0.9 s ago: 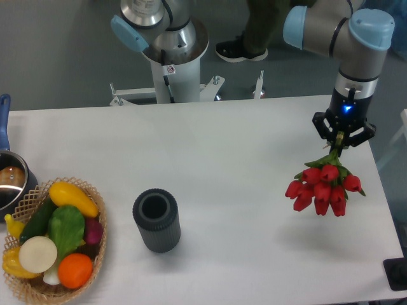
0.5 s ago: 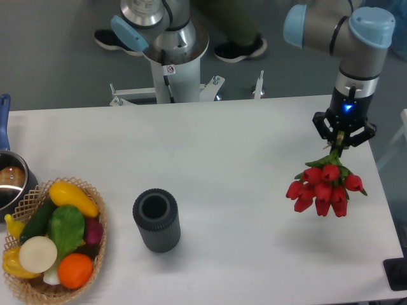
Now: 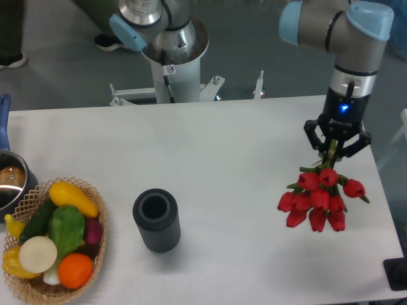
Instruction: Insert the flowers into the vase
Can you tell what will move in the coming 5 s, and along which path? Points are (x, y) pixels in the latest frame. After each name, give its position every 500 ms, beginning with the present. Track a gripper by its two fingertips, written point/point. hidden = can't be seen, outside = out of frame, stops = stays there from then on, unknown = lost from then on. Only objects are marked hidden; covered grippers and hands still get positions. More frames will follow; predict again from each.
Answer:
red tulip bouquet: (321, 194) (272, 206) (185, 168) (137, 147) (119, 140) (112, 140) (116, 146) (123, 155) (133, 167) (141, 176) (146, 181)
gripper: (330, 166)/(327, 165) (282, 194)/(279, 192) (214, 188)/(210, 186) (145, 176)/(143, 173) (127, 177)/(125, 174) (127, 179)/(125, 176) (129, 181)/(127, 178) (134, 187)/(133, 184) (141, 195)/(139, 193) (148, 202)/(146, 199) (150, 205)/(147, 201)

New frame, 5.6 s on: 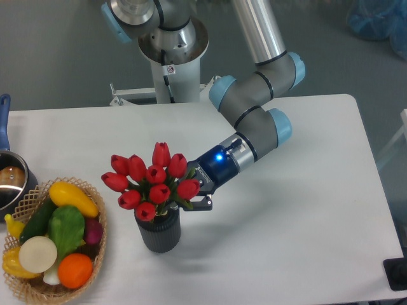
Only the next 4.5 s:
red tulip bouquet: (153, 186) (154, 189) (163, 187) (170, 187) (162, 191) stops
gripper: (159, 210)/(157, 206) (161, 213)/(157, 208) (163, 215)/(155, 204) (167, 218)/(153, 198) (172, 217)/(151, 189) (180, 207)/(156, 177) (216, 189)/(187, 164) (309, 159)/(270, 145) (396, 115)/(351, 112) outside/(385, 65)

